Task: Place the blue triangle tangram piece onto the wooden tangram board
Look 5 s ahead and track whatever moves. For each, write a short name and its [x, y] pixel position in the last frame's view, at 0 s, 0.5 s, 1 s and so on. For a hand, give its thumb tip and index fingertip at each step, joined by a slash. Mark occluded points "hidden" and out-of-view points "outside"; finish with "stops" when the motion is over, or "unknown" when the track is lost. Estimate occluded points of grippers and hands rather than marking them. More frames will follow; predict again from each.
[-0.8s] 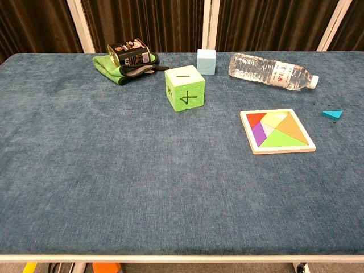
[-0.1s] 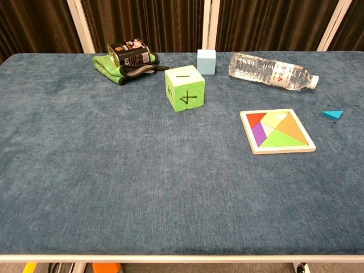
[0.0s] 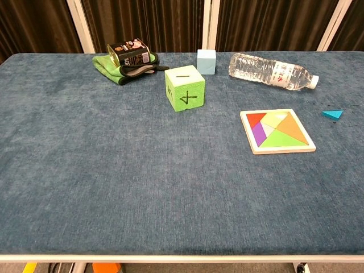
blue triangle tangram piece: [333, 114] [333, 114] [333, 114] [333, 114] [333, 114] [333, 114] [333, 114] [333, 116] [332, 114] [318, 108] [294, 102]
five-fingered robot hand: outside [363, 102]/[350, 71] [356, 113]/[339, 83] [347, 122]/[334, 99] [342, 124]/[332, 107] [339, 122]/[331, 108] [339, 122]/[332, 110] [338, 121]/[334, 111] [336, 119]/[334, 109] [322, 113]/[319, 103] [298, 107]/[294, 98]

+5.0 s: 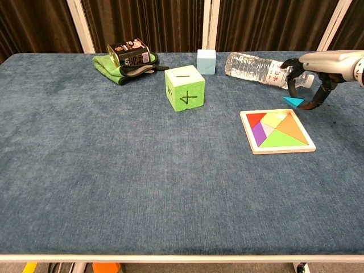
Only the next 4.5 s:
blue triangle tangram piece: [294, 102] [288, 106] [284, 109] [283, 112] [280, 114] stops
five-fingered robot hand: [299, 106]/[295, 97] [293, 111]/[288, 102] [289, 114]/[284, 105] [288, 116]/[283, 107] [286, 115]/[272, 101] [281, 107]/[256, 80] [277, 107]/[246, 65] [274, 114]/[244, 70] [275, 106]/[246, 59] [338, 93]/[317, 28]

